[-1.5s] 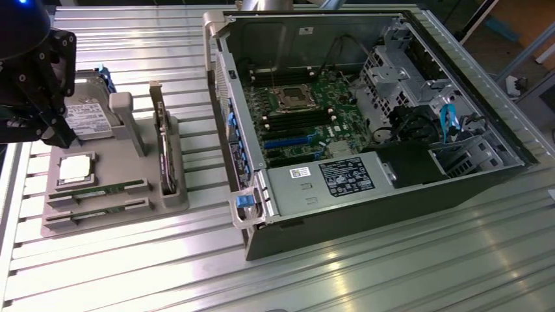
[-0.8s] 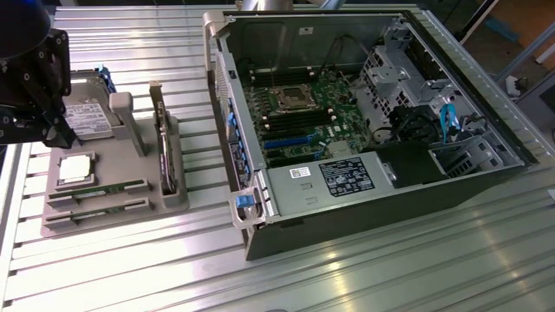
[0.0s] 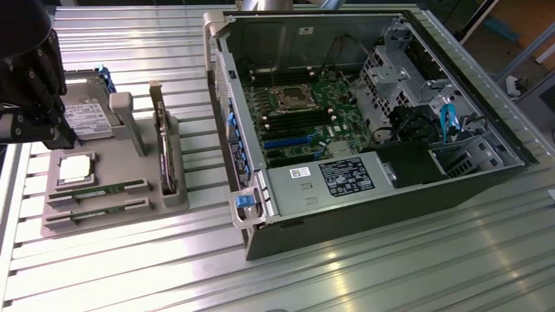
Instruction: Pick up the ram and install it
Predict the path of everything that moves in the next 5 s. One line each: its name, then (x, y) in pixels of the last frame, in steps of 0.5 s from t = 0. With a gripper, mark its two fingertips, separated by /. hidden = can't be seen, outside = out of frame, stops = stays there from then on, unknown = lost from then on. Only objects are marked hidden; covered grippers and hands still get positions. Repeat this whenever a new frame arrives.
gripper: (65, 141)/(65, 141) (66, 141)/(65, 141) (66, 141)/(66, 141) (66, 141)/(66, 141) (66, 141)/(66, 141) (66, 141)/(66, 142) (69, 144)/(69, 144) (73, 148)/(73, 148) (77, 152)/(77, 153) (80, 156)/(80, 157) (84, 162)/(84, 162)

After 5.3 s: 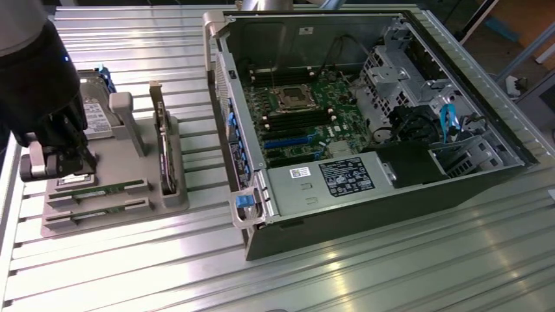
gripper: (86, 165)/(86, 165) (90, 173)/(90, 173) (90, 178)/(90, 179) (92, 186)/(92, 186) (92, 185)/(92, 187) (93, 179)/(92, 193) (93, 180)/(92, 194) (95, 182)/(94, 196) (97, 185)/(96, 198) (99, 187)/(98, 201) (100, 189)/(99, 203)

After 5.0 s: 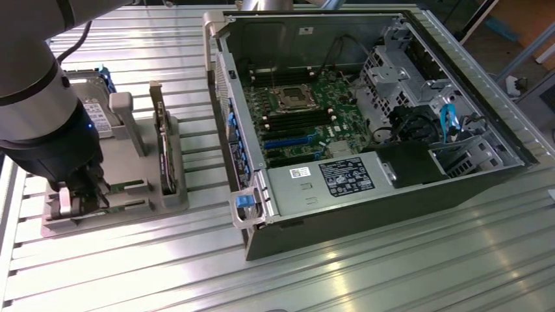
gripper: (100, 189)/(99, 203) (101, 190)/(100, 203) (101, 190)/(100, 203) (102, 191)/(101, 204) (103, 192)/(102, 206) (104, 194)/(104, 207) (106, 196)/(105, 209) stops

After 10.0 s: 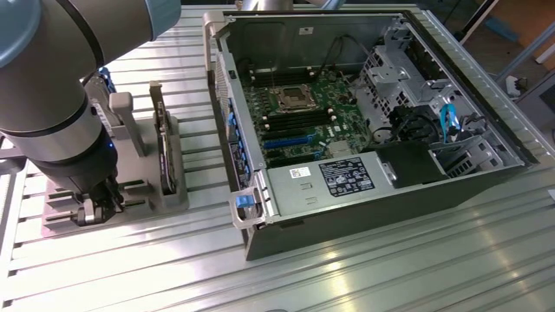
green RAM stick: (96, 212) (96, 212) (96, 212) (96, 212) (96, 212) (96, 212) (95, 211) (94, 210) (92, 208) (88, 204) (84, 199)
gripper: (114, 200)/(114, 207) (114, 200)/(114, 207) (114, 200)/(114, 207) (114, 203)/(114, 205) (114, 203)/(114, 205) (114, 203)/(114, 204) (113, 202)/(113, 203) (112, 201)/(112, 202) (111, 199)/(111, 200) (108, 195)/(108, 197) (105, 191)/(105, 193)

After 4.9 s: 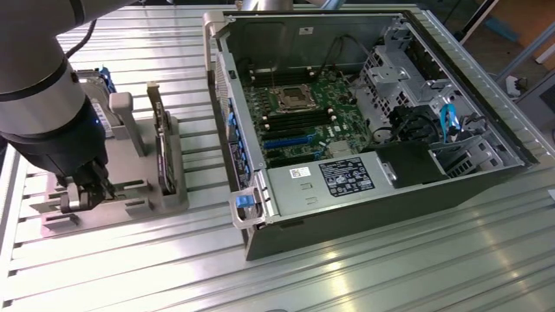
green RAM stick: (85, 200) (82, 196) (78, 193) (74, 189) (69, 185) (65, 182) (59, 177) (53, 171) (46, 166) (38, 158) (34, 154)
gripper: (105, 192)/(105, 194) (102, 188)/(102, 189) (99, 184)/(99, 185) (97, 181)/(96, 182) (93, 176)/(93, 178) (90, 171)/(90, 173) (86, 166)/(86, 168) (81, 160)/(81, 162) (76, 154)/(76, 156) (71, 147)/(71, 149) (66, 141)/(66, 143)

